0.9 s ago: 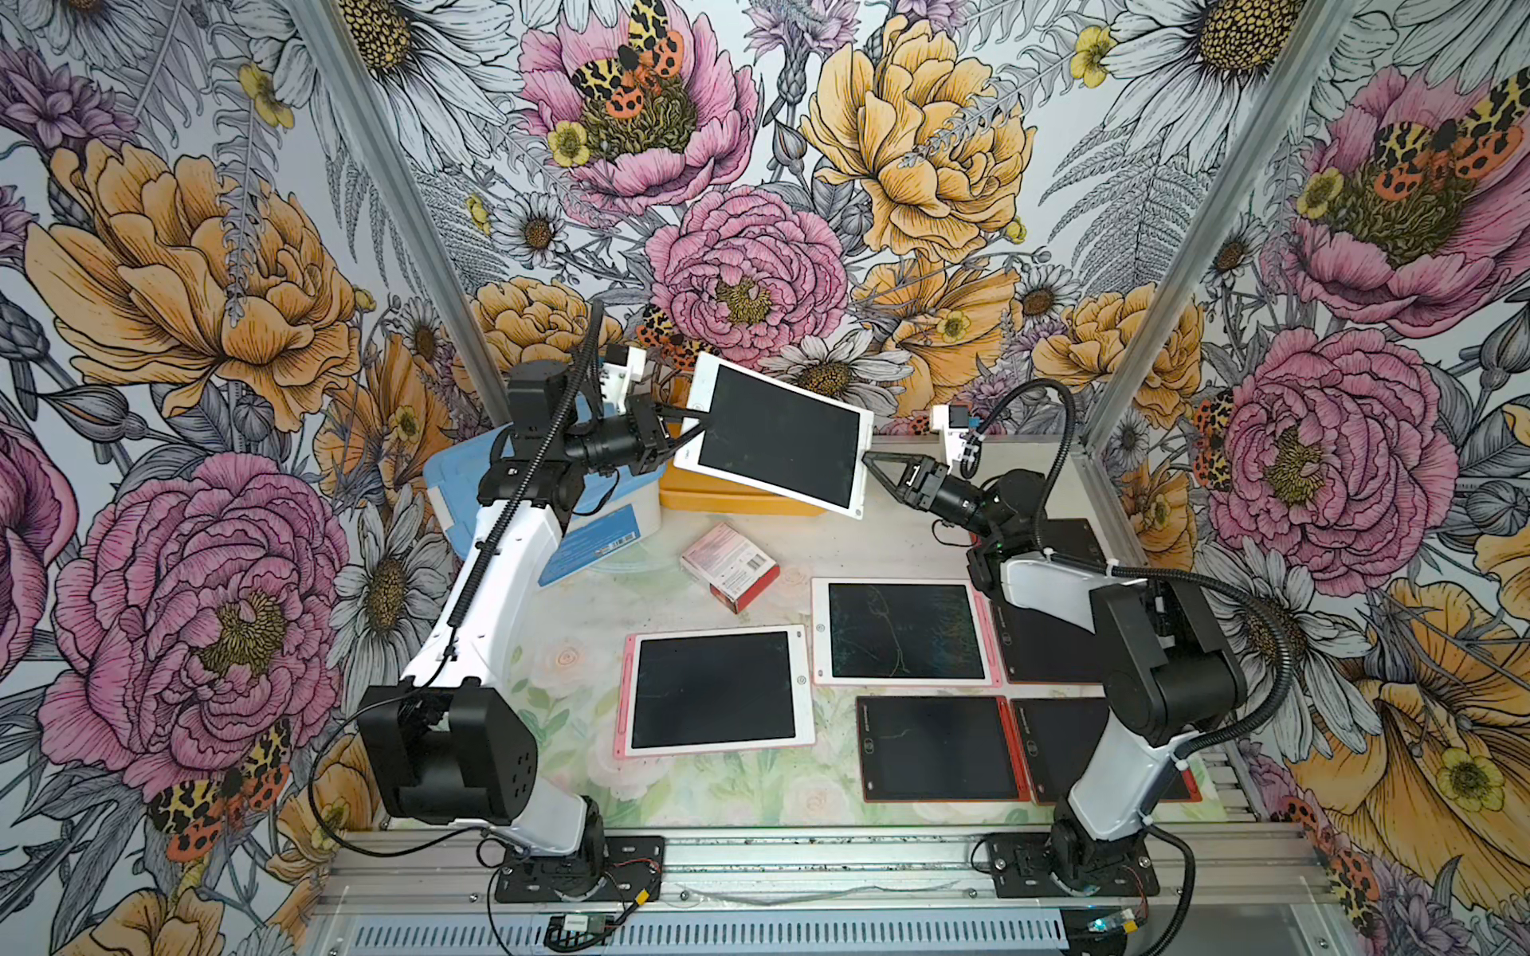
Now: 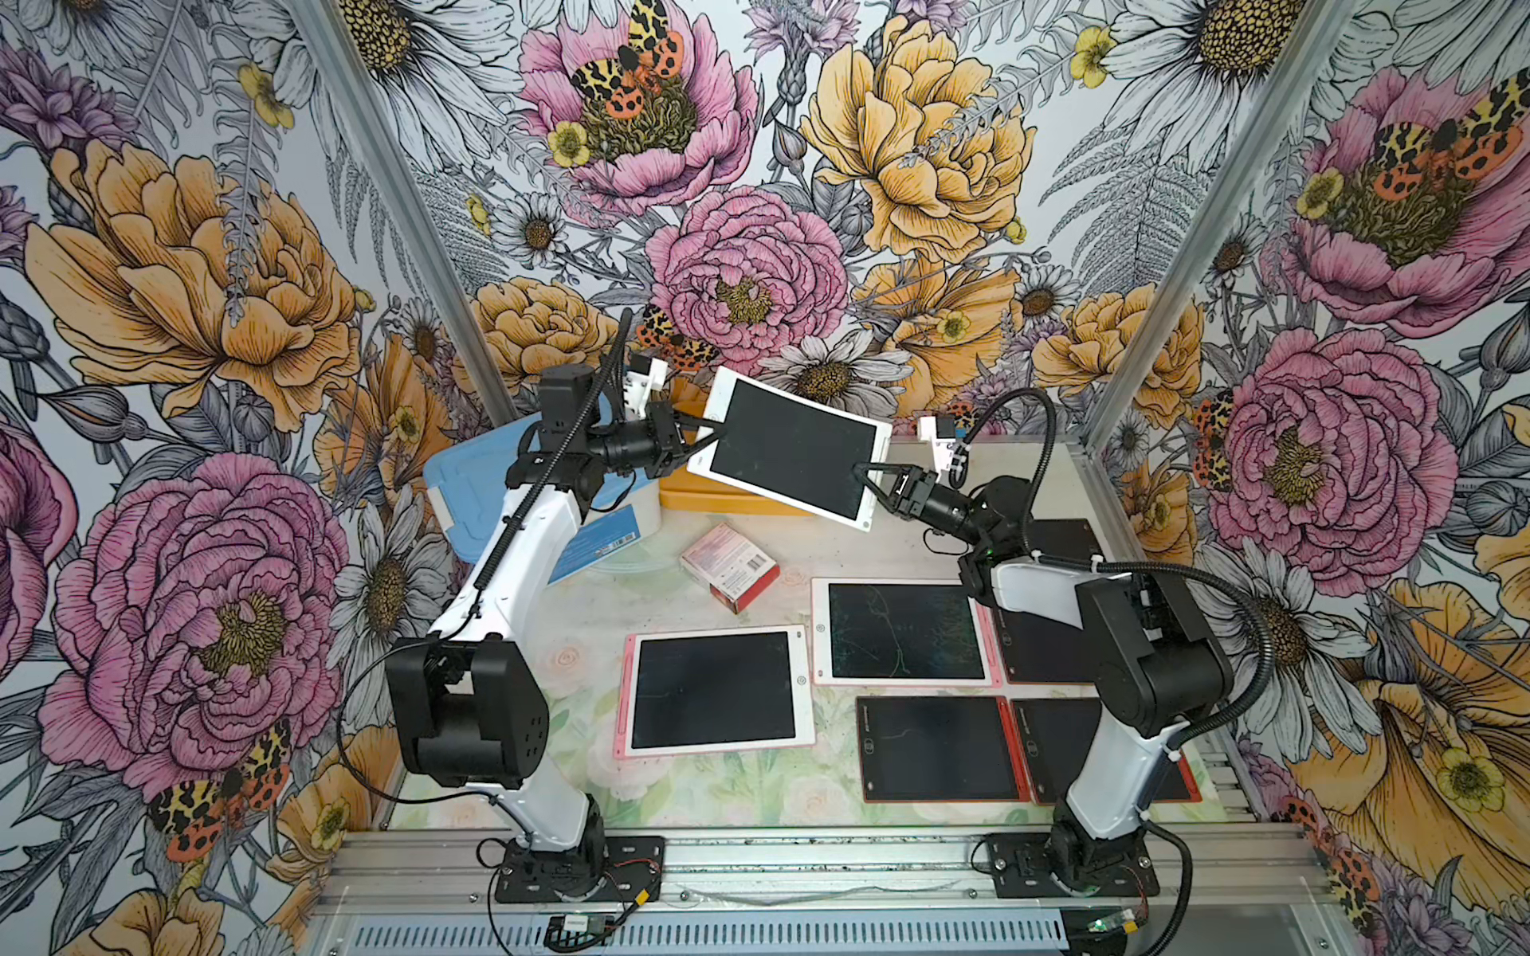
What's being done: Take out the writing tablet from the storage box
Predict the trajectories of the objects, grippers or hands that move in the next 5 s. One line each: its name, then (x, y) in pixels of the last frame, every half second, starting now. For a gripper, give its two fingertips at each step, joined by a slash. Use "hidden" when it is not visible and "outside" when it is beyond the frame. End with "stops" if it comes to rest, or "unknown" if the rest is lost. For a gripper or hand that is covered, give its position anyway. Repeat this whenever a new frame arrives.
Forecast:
small white writing tablet: (791, 447) (811, 441) (875, 437) (963, 454) (945, 494) (917, 503) (900, 509) stops
robot's left gripper: (723, 431)/(724, 429) (724, 431)/(733, 418) (711, 440)/(729, 420) (731, 454)/(759, 444) (732, 478)/(763, 469) (724, 485)/(754, 475) (716, 483)/(746, 473) (711, 484)/(740, 474) stops
robot's right gripper: (855, 467)/(854, 469) (874, 460)/(874, 461) (929, 456)/(930, 457) (991, 484)/(992, 486) (958, 522)/(958, 524) (929, 530)/(929, 532) (909, 534)/(908, 539) (906, 532)/(904, 549) (905, 529)/(903, 559) (901, 521)/(901, 560) (898, 509)/(903, 557)

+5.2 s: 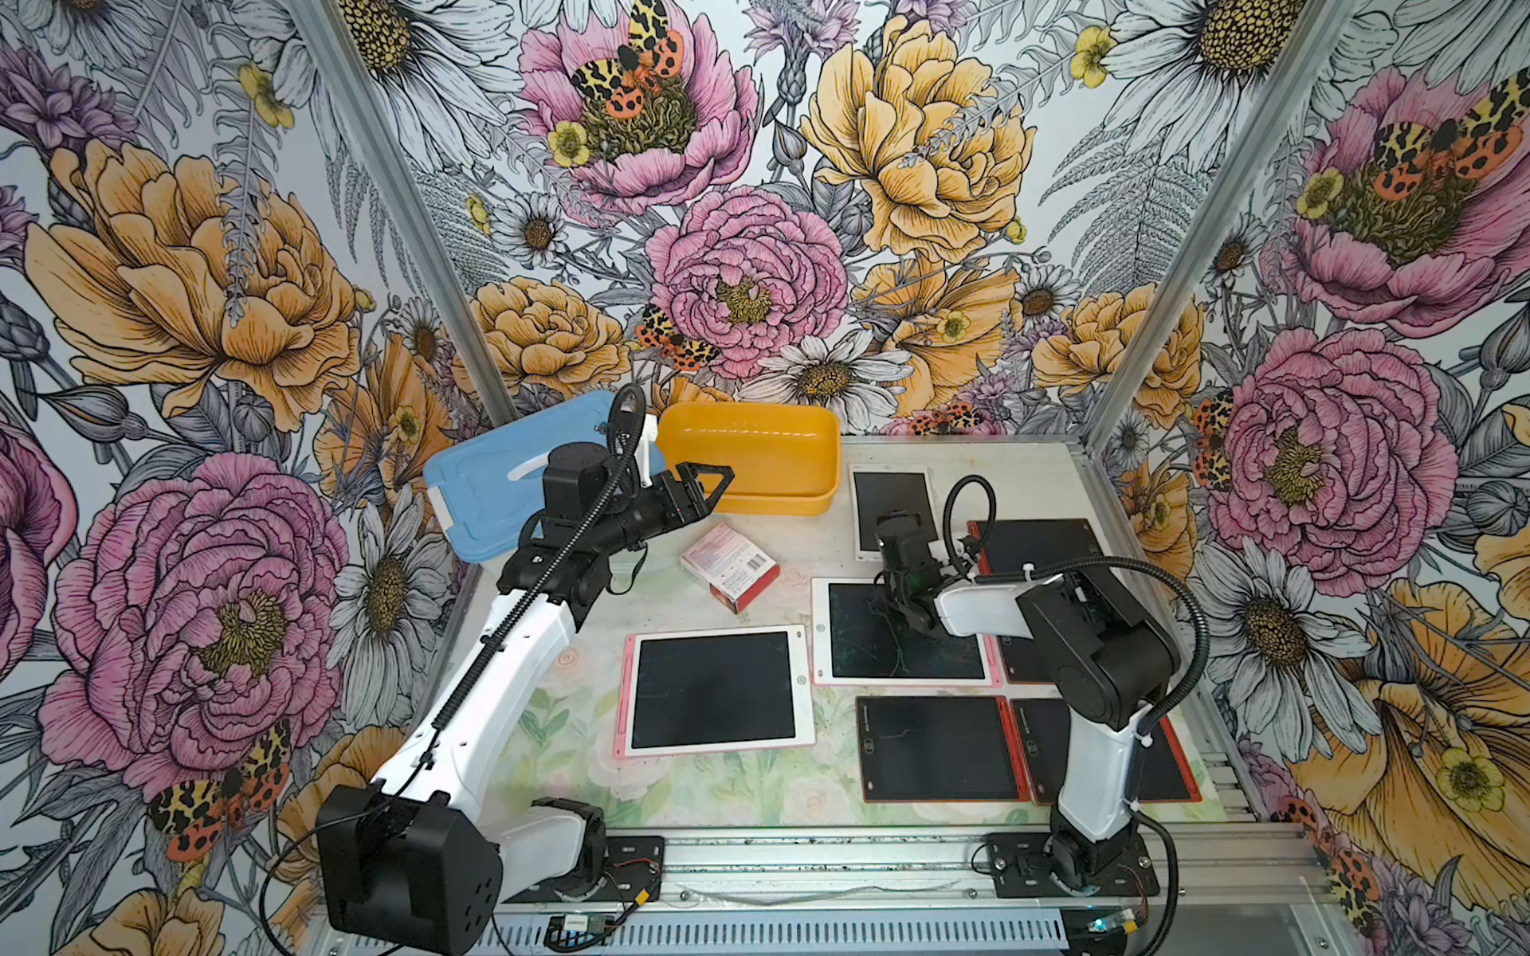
robot's left gripper: (702, 486)/(731, 474) (702, 486)/(731, 474) (703, 486)/(731, 474) (694, 487)/(728, 474) (662, 474)/(710, 455) (609, 470)/(669, 453) (569, 538)/(634, 524) (551, 570)/(612, 552) (552, 557)/(612, 543) stops
robot's right gripper: (896, 512)/(902, 560) (893, 519)/(902, 568) (895, 515)/(903, 564) (945, 455)/(973, 504) (1051, 460)/(1109, 503) (1117, 518)/(1183, 559) (1078, 559)/(1140, 592) (1073, 562)/(1131, 598) (1058, 560)/(1117, 591) (1036, 554)/(1095, 575) (997, 558)/(1057, 566)

